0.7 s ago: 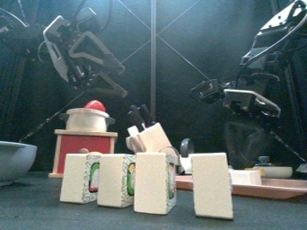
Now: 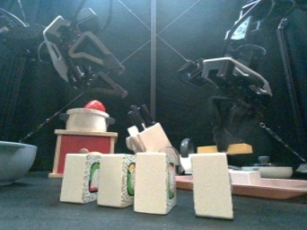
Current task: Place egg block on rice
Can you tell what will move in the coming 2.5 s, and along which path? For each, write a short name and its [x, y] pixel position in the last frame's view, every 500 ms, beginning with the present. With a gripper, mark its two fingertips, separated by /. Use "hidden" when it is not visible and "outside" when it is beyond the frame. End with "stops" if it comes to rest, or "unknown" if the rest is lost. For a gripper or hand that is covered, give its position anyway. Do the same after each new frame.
yellow egg block: [225, 150] [234, 156] [239, 162] [241, 165] stops
right gripper: [222, 153]/[220, 152] [226, 159]/[233, 158] [229, 164]/[237, 163] [230, 167]/[238, 166] stops

